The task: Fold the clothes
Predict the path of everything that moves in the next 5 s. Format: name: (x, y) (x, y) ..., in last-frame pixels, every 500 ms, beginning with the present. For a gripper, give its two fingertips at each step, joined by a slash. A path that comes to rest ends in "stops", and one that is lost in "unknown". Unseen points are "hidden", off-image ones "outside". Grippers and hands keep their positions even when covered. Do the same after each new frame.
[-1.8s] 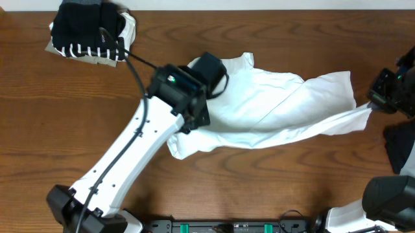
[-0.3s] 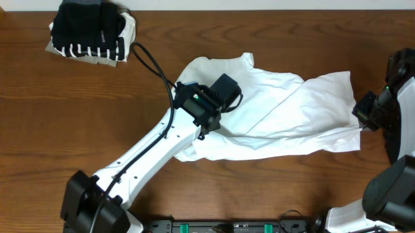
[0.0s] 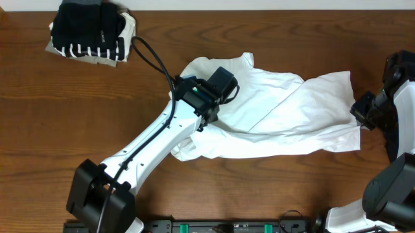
robot's left gripper: (189, 115)/(190, 115) (190, 106)/(195, 105) (170, 106)/(199, 100) (147, 137)/(179, 127) (142, 138)/(176, 126) (129, 138)/(162, 119) (117, 144)/(149, 123) (115, 147)/(148, 126) (114, 148)/(147, 127) (113, 150)/(147, 129) (134, 142)/(168, 126)
robot's right gripper: (361, 125)/(361, 125) (359, 115)/(367, 122) (340, 97)/(367, 119) (266, 88)/(295, 90) (217, 119)/(243, 106) (204, 129)/(229, 113) (197, 138)/(218, 121) (203, 134)/(212, 127) (206, 122)/(206, 122) (215, 98)/(218, 97) (229, 107)/(251, 101)

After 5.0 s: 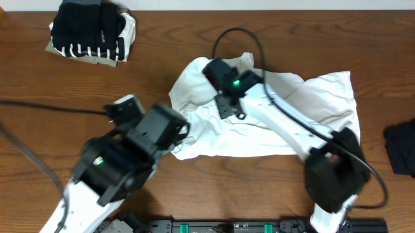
white t-shirt: (261, 110) (261, 110) (261, 110) (261, 110) (260, 111) (256, 111) (255, 111) (255, 111) (254, 111) (253, 111) (250, 111)
robot's left gripper: (134, 142)/(168, 126) (171, 129)/(204, 121) (197, 133)/(224, 133) (219, 139)/(220, 139) (202, 146)/(203, 146) (194, 147)/(194, 147) (192, 147)/(193, 147) (189, 145)/(190, 145) (189, 143)/(190, 143) (188, 142)/(189, 142) (182, 140)/(183, 139)
robot's right gripper: (229, 107)/(251, 101) (308, 107)/(332, 115) (312, 124)/(334, 133) (311, 142)/(311, 142) (310, 146)/(310, 146) (310, 146)/(310, 146) (332, 141)/(332, 141) (344, 144)/(344, 144) (329, 138)/(329, 138) (338, 156)/(338, 156) (343, 156)/(343, 156)

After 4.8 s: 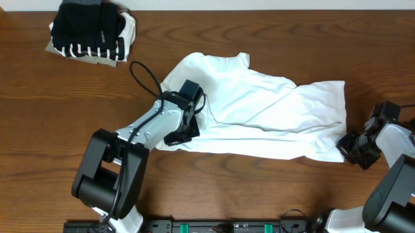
robot's left gripper: (182, 140)/(183, 139) (182, 140)/(182, 140) (182, 140)/(183, 140) (182, 140)/(183, 140) (182, 140)/(183, 140) (185, 137)/(185, 136) (188, 110)/(189, 110) (202, 113)/(203, 113) (203, 110)/(204, 110) (201, 105)/(202, 105) (200, 111)/(201, 111)
robot's right gripper: (345, 157)/(345, 157) (338, 145)/(338, 145) (336, 127)/(348, 141) (325, 128)/(333, 139) (325, 129)/(325, 129) (333, 121)/(333, 121) (341, 124)/(352, 135) (327, 146)/(328, 147) (327, 152)/(329, 154) (331, 153)/(332, 155) (334, 154)/(334, 154)

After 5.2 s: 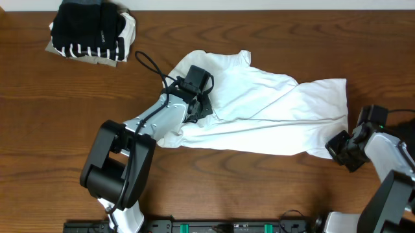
white t-shirt: (253, 108) (257, 110) (264, 115) stops
robot's left gripper: (200, 111)/(201, 111) (198, 110)/(200, 110) (193, 108)/(196, 107) (178, 102)/(182, 100) (173, 79)/(196, 70) (182, 102)/(213, 95) (189, 95)/(219, 91) (186, 109)/(216, 105) (183, 115)/(214, 111) stops
robot's right gripper: (333, 156)/(333, 156) (345, 161)/(345, 161) (361, 171)/(361, 171) (366, 168)/(366, 168) (370, 129)/(374, 138) (323, 80)/(347, 95) (316, 56)/(336, 70) (259, 37)/(276, 46) (250, 51)/(268, 60) (250, 55)/(267, 65) (248, 57)/(263, 66)

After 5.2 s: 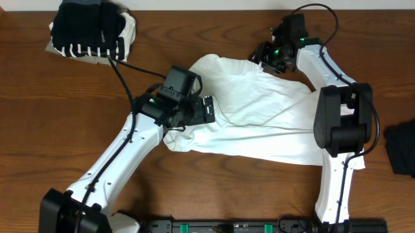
white t-shirt: (265, 115) (265, 115) (265, 115) (263, 104) stops
robot's right gripper: (250, 59)/(261, 65) (253, 59)/(266, 66) (257, 63)/(261, 65) (252, 43)/(252, 43) (247, 64)/(247, 64) (248, 78)/(251, 79) (238, 94)/(241, 94) (237, 74)/(254, 73) (254, 56)/(272, 60) (243, 65)/(257, 67) (241, 67)/(256, 69)

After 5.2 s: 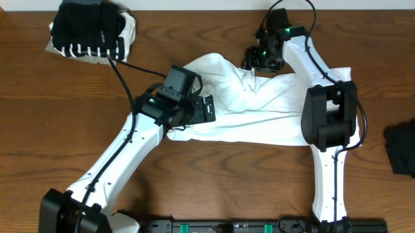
robot's left gripper: (183, 114)/(214, 110) (184, 114)/(214, 110) (183, 114)/(214, 110) (183, 114)/(214, 110) (183, 114)/(214, 110) (183, 114)/(214, 110) (178, 110)/(209, 105) (172, 109)/(202, 101) (156, 108)/(184, 95) (155, 111)/(184, 98) (182, 110)/(212, 103)
robot's right gripper: (242, 67)/(258, 69) (243, 66)/(258, 69) (242, 68)/(256, 70) (246, 69)/(249, 70) (242, 66)/(242, 66) (228, 66)/(228, 66) (226, 80)/(226, 80) (208, 98)/(208, 98) (206, 103)/(208, 103) (201, 110)/(205, 109) (283, 69)/(304, 74)

